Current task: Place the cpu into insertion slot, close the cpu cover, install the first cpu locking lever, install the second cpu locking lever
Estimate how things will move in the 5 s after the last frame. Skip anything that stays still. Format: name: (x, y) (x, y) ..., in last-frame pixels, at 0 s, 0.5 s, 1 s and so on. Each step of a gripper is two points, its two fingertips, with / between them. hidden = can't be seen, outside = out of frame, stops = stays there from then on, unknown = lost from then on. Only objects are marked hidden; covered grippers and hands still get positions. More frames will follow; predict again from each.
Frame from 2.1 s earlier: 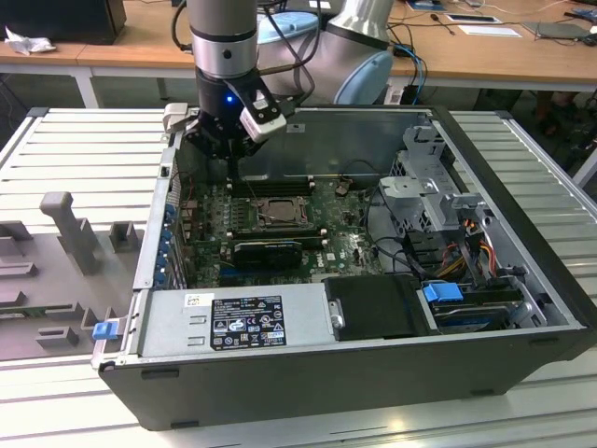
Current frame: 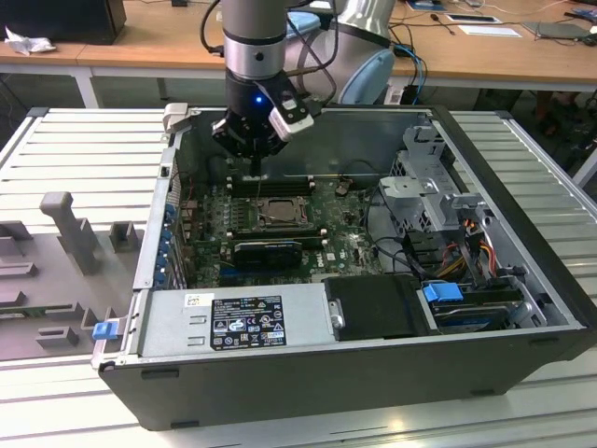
first metal CPU locking lever: (259, 188) (264, 188) (269, 189) (274, 190) (276, 191) (277, 192) (277, 193) stops
gripper: (257, 175)/(256, 175) (271, 176)/(270, 176) (274, 177)/(273, 177) (276, 182)/(276, 182) (279, 184)/(278, 184) (281, 184)/(281, 184) (284, 187)/(284, 187) (286, 190)/(286, 190) stops

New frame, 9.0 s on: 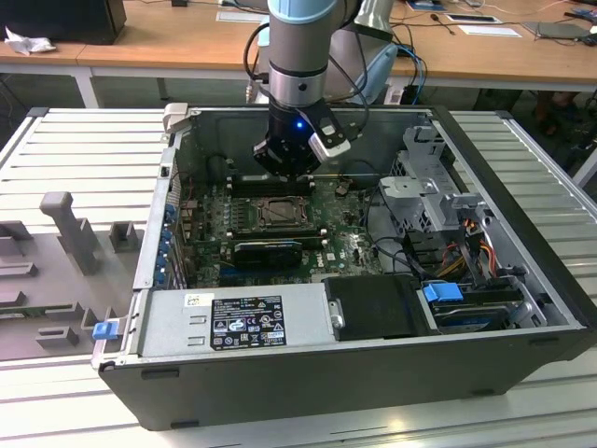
gripper: (291, 192)/(290, 192) (291, 192)/(291, 192) (292, 190)/(291, 190) (292, 193)/(292, 193) (293, 195)/(292, 195) (293, 194)/(293, 194) (294, 199)/(293, 199) (294, 200)/(294, 200) (295, 192)/(295, 192) (296, 196)/(295, 196) (297, 202)/(296, 203)

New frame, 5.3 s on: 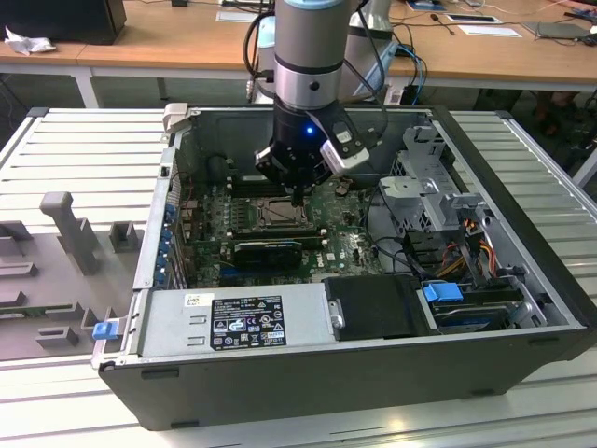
gripper: (297, 205)/(297, 205) (297, 211)/(296, 211) (294, 211)/(293, 211) (293, 211)/(293, 211) (290, 213)/(289, 213) (288, 215)/(288, 215) (282, 216)/(282, 216) (271, 218)/(271, 218) (270, 223)/(269, 223) (268, 227)/(267, 227) (265, 227)/(265, 227)

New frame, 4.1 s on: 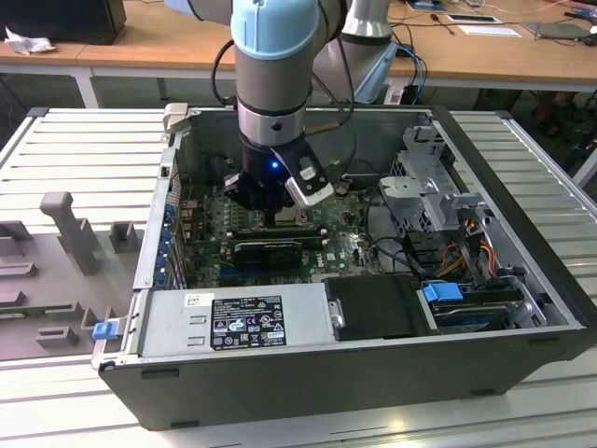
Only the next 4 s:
gripper: (269, 223)/(269, 223) (267, 227)/(267, 228) (264, 227)/(264, 227) (260, 228)/(260, 228) (258, 227)/(258, 227) (257, 227)/(257, 227) (257, 227)/(256, 227) (257, 222)/(256, 222) (256, 217)/(256, 217)

